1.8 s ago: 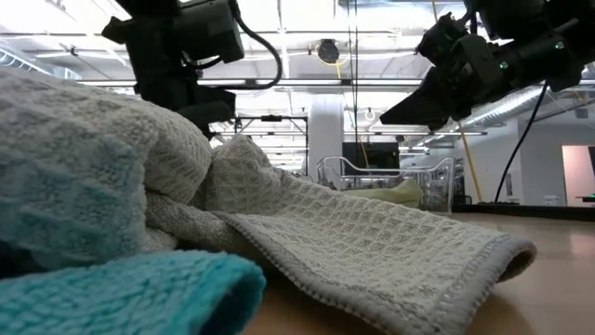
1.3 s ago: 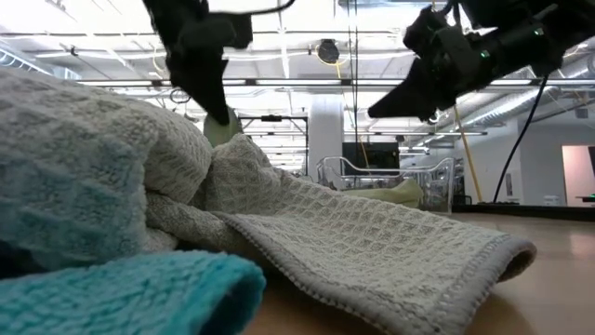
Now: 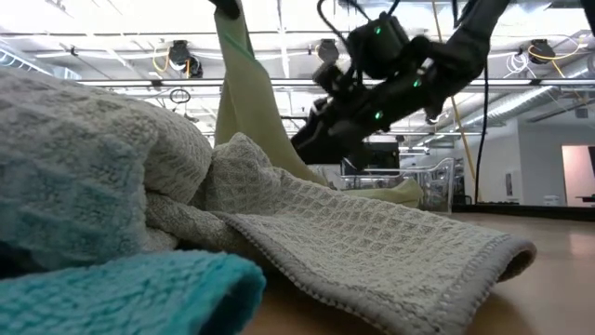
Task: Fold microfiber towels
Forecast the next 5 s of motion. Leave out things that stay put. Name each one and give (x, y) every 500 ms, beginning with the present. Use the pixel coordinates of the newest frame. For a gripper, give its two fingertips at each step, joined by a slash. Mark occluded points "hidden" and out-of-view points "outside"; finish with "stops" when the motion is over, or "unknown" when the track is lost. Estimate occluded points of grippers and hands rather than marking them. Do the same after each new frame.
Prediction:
light green microfiber towel: (260, 140) (262, 126) (297, 88) (332, 75) (367, 91) (367, 100) (383, 123) (391, 162) (402, 199) (404, 205) (404, 206)
robot's left gripper: (238, 16)/(238, 15) outside outside outside outside outside (270, 36)/(269, 35) (243, 120)/(243, 119) (214, 171)/(214, 171) (220, 165)/(220, 164) (221, 164)/(221, 163)
robot's right gripper: (289, 162)/(288, 153) (297, 163)/(297, 162) (344, 51)/(344, 51) outside outside outside (485, 42)/(485, 42) (555, 105)/(546, 110) outside outside outside/(579, 229)

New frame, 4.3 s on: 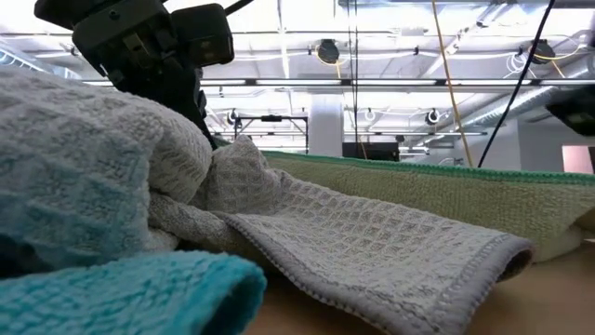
light green microfiber towel: (404, 205) (404, 206) (406, 207) (412, 207) (414, 201) (412, 203) (411, 207) (424, 159) (437, 112) (441, 140) (434, 182)
robot's left gripper: (220, 165)/(220, 164) (220, 164)/(220, 164) (222, 164)/(221, 163) (232, 142)/(232, 141) (244, 142)/(244, 142) (246, 144)/(246, 144) (247, 150)/(247, 150) (268, 96)/(268, 95) outside (286, 49)/(286, 49) (291, 109)/(292, 109)
robot's right gripper: outside outside (593, 261)/(578, 252) outside outside outside outside outside outside outside (592, 151)/(592, 151)

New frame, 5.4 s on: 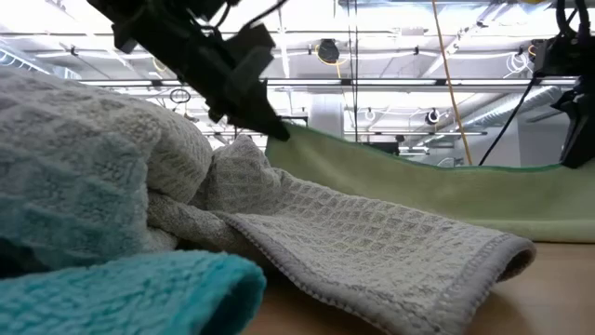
light green microfiber towel: (432, 197) (437, 216) (437, 219) (437, 220) (437, 221) stops
robot's left gripper: (288, 139)/(288, 139) (292, 184)/(292, 184) (291, 184)/(291, 184) (288, 186)/(289, 186) (287, 161)/(297, 158) (298, 199)/(304, 198) (297, 188)/(300, 188) (251, 215)/(251, 215) (245, 190)/(245, 190) (280, 208)/(280, 208) (262, 182)/(263, 182)
robot's right gripper: (565, 160)/(565, 160) (554, 172)/(553, 172) (547, 183)/(543, 180) (529, 174)/(525, 171) (483, 148)/(481, 145) (472, 158)/(468, 158) (474, 162)/(471, 162) (490, 177)/(490, 177) (556, 201)/(556, 201) (549, 224)/(549, 224) (538, 211)/(537, 211)

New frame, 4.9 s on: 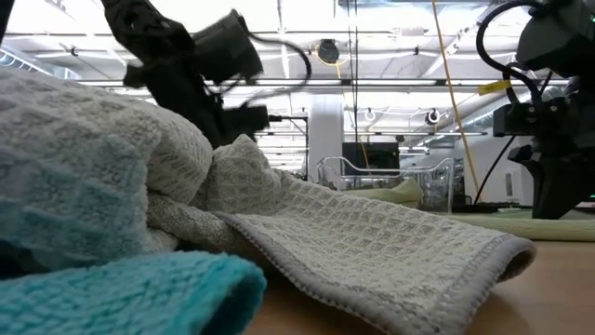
light green microfiber towel: (437, 225) (437, 224) (437, 224) (437, 224) (437, 224) (435, 223) (430, 219) (422, 214) (416, 210) stops
robot's left gripper: (253, 212)/(254, 212) (269, 131)/(269, 130) (232, 163)/(218, 178) (224, 188)/(208, 199) (230, 194)/(215, 207) (231, 178)/(230, 178) (236, 160)/(235, 160) (252, 146)/(251, 147) (267, 133)/(264, 133) (235, 164)/(211, 197) (253, 184)/(231, 210)
robot's right gripper: (547, 220)/(547, 220) (498, 175)/(494, 175) (418, 107)/(416, 110) (393, 119)/(391, 121) (357, 120)/(357, 124) (302, 129)/(304, 134) (261, 144)/(275, 151) (260, 157)/(269, 159) (279, 177)/(280, 176) (288, 182)/(288, 182) (288, 182)/(288, 182)

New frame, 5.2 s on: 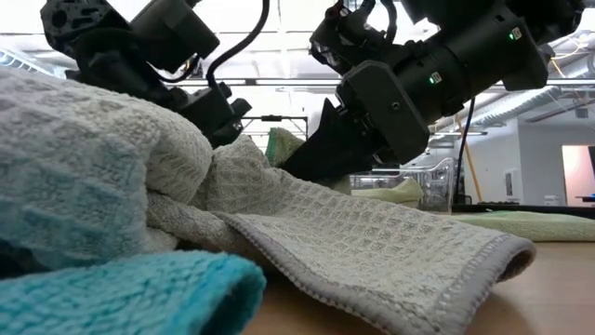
light green microfiber towel: (414, 208) (414, 208) (414, 208) (414, 208) (400, 182) (378, 137) (356, 93) (407, 102) (467, 123) (458, 154) (450, 185)
robot's left gripper: (258, 192)/(236, 219) (256, 203)/(247, 213) (256, 202)/(247, 212) (253, 203)/(243, 214) (260, 166)/(260, 166) (297, 21)/(297, 21) outside outside outside (371, 31)/(371, 30) (334, 142)/(335, 141)
robot's right gripper: (287, 180)/(287, 180) (287, 180)/(287, 180) (286, 180)/(287, 180) (286, 180)/(287, 180) (297, 119)/(298, 120) (336, 11)/(336, 11) outside outside (482, 12)/(481, 13) (455, 100)/(455, 101) (429, 143)/(428, 144)

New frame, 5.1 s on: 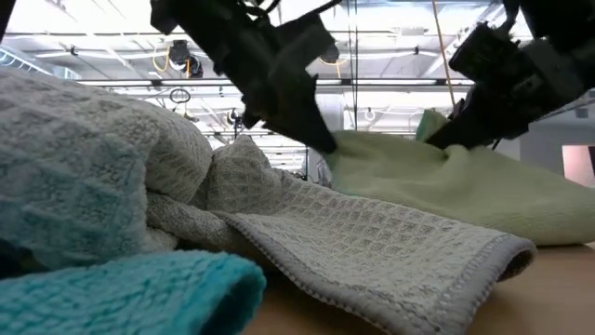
light green microfiber towel: (448, 191) (449, 203) (451, 221) (451, 221) (451, 221) (451, 221) (451, 221) (449, 221) (439, 218) (420, 197) (409, 184)
robot's left gripper: (333, 151)/(333, 151) (329, 166)/(330, 166) (324, 156)/(335, 150) (367, 186)/(375, 185) (338, 218)/(343, 219) (352, 123)/(356, 120) (362, 148)/(372, 150) (367, 187)/(373, 194) (354, 221)/(354, 225) (342, 145)/(342, 145) (312, 184)/(312, 185)
robot's right gripper: (428, 147)/(428, 148) (423, 153)/(421, 155) (423, 159)/(423, 158) (415, 173)/(415, 174) (415, 215)/(415, 215) (434, 154)/(431, 156) (582, 165)/(529, 171) (566, 222)/(522, 211) (550, 227)/(547, 226) (519, 140)/(516, 141) (442, 157)/(441, 157)

